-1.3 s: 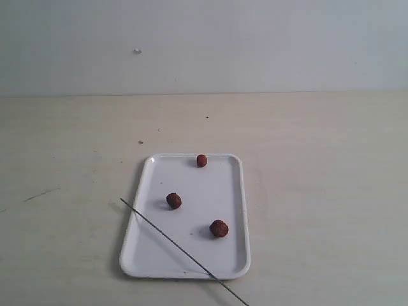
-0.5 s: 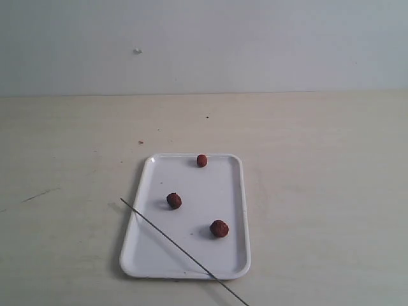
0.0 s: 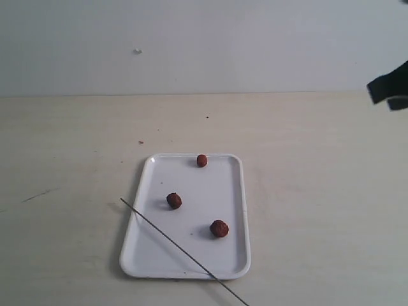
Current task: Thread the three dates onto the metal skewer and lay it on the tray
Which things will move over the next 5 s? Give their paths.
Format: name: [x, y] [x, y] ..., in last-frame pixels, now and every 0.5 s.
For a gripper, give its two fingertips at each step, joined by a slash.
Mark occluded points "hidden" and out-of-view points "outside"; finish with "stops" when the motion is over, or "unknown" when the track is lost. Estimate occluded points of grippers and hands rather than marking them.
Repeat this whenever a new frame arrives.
thin metal skewer: [185, 252] [185, 252] [185, 252] [185, 252] [185, 252] [185, 252] [185, 252] [185, 252] [187, 252] [209, 245] [258, 225]
robot's right gripper: [392, 93]/[393, 93] [279, 202]/[280, 202] [215, 239]/[219, 233] [218, 277]/[231, 257] [213, 278]/[226, 259] [221, 290]/[233, 270] [194, 260]/[208, 242] [190, 260]/[203, 241] [195, 271]/[208, 252] [203, 264]/[204, 263] [210, 225]/[211, 224]

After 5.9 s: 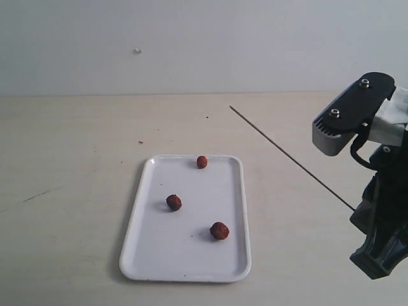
thin metal skewer: [353, 210] [353, 210] [351, 205] [350, 209] [346, 212] [341, 212] [340, 210] [338, 207] [337, 205] stops
robot's left gripper: outside outside outside outside outside [74, 141]/[74, 142] [139, 182]/[140, 189] [156, 188]/[158, 207] [156, 194]/[159, 212] [163, 184]/[170, 213] [167, 189]/[174, 217]
robot's right gripper: [356, 227]/[357, 225] [356, 227]/[358, 225] [353, 223]/[355, 221] [354, 223]/[355, 221] [351, 231]/[352, 229] [351, 229]/[352, 228] [348, 227]/[349, 226] [347, 226]/[348, 225] [345, 223]/[346, 221] stops

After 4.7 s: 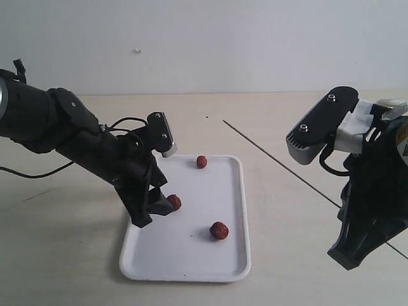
thin metal skewer: [336, 205] [336, 205] [336, 205] [336, 205] [336, 203] [368, 207] [321, 186] [297, 177] [295, 180] [286, 178] [273, 174]
dark red date: [173, 203] [173, 203] [173, 203] [173, 203] [172, 200] [166, 171] hidden hidden hidden hidden hidden
robot's left gripper: [165, 184]/[172, 212] [168, 192]/[175, 220] [171, 188]/[178, 215] [174, 190]/[181, 214] [175, 194]/[179, 209] [171, 167]/[172, 185] [187, 150]/[183, 169] [190, 147]/[185, 166] stops
robot's right gripper: [344, 222]/[345, 221] [344, 222]/[345, 220] [344, 222]/[345, 220] [344, 222]/[345, 220] [343, 219]/[344, 218] [384, 224]/[385, 222] [346, 202]/[346, 200] [311, 183]/[311, 182] [310, 187]/[310, 185] [303, 185]/[303, 184] [293, 185]/[293, 183]

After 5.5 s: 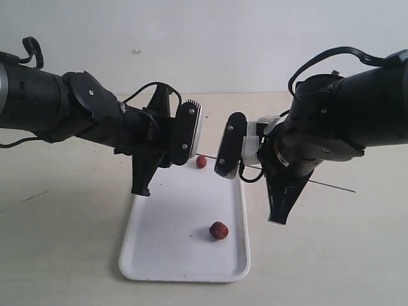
thin metal skewer: [261, 170] [241, 166] [231, 163] [231, 163] [228, 161] [231, 156] [234, 128] [276, 123] [319, 118] [337, 120] [351, 124]
dark red date: hidden hidden hidden hidden hidden hidden [190, 93] [229, 89] [268, 86] [286, 88] [300, 91]
robot's left gripper: [188, 143]/[184, 162] [188, 141]/[184, 160] [188, 140]/[184, 159] [188, 131]/[182, 164] [188, 115]/[182, 149] [187, 105]/[181, 141] [142, 63]/[146, 101] [132, 85]/[138, 119] [150, 126]/[154, 158] [191, 176]/[191, 210] [202, 195]/[224, 215]
robot's right gripper: [278, 175]/[278, 174] [256, 172]/[256, 171] [247, 170]/[247, 169] [247, 169]/[247, 168] [244, 168]/[244, 167] [244, 164]/[245, 163] [247, 142]/[248, 141] [302, 117]/[303, 116] [345, 122]/[346, 120] [360, 145]/[361, 144] [380, 147]/[381, 145]

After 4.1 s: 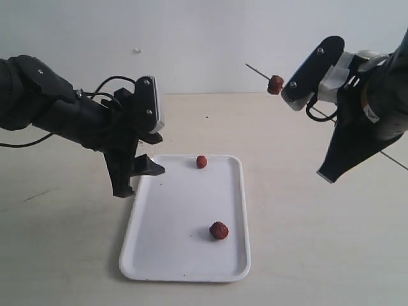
thin metal skewer: [327, 117] [340, 121] [353, 125] [355, 127] [354, 127] [354, 127] [354, 127] [354, 127] [356, 126] [362, 121] [369, 116]
dark red date: [275, 85] [289, 88] [303, 92] [305, 92] [305, 92] [305, 92] [305, 92] [305, 92] [306, 91] [312, 85] [318, 79]
robot's left gripper: [159, 138]/[162, 170] [194, 181]/[196, 215] [200, 199]/[223, 218] [205, 213]/[233, 232] [203, 219]/[230, 238] [204, 224]/[230, 242] [206, 225]/[231, 242] [206, 225]/[231, 244] [208, 227]/[227, 244] stops
robot's right gripper: [348, 133]/[349, 132] [369, 145]/[370, 144] [379, 146]/[380, 145] [375, 146]/[376, 145] stops

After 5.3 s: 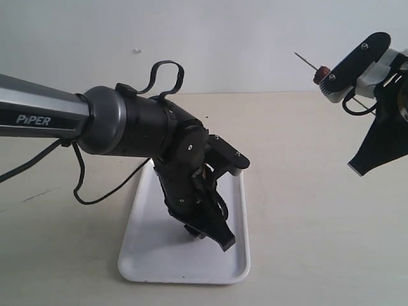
thin metal skewer: [373, 113] [373, 129] [370, 150] [355, 187] [335, 203] [323, 212] [318, 208] [309, 201] [313, 203] [308, 198] [293, 194]
dark red date: [322, 76] [318, 95] [309, 119] [281, 158] [259, 173] [247, 182] [242, 179] [236, 170] [238, 175] [235, 170] [223, 166]
dark red date: hidden hidden hidden [183, 173] [190, 163] [195, 155] [195, 154] stops
robot's left gripper: [196, 223]/[210, 239] [176, 197]/[187, 216] [171, 197]/[174, 218] [178, 171]/[178, 193] [195, 157]/[193, 179] [198, 149]/[195, 172] [198, 147]/[195, 170] stops
robot's right gripper: [392, 132]/[394, 131] outside [394, 167]/[395, 165] [373, 200]/[374, 198] [344, 220]/[344, 219] [339, 222]/[339, 221] [330, 219]/[330, 218] [321, 213]/[322, 211] [325, 214]/[326, 213] [320, 210]/[321, 208] [305, 206]/[306, 205]

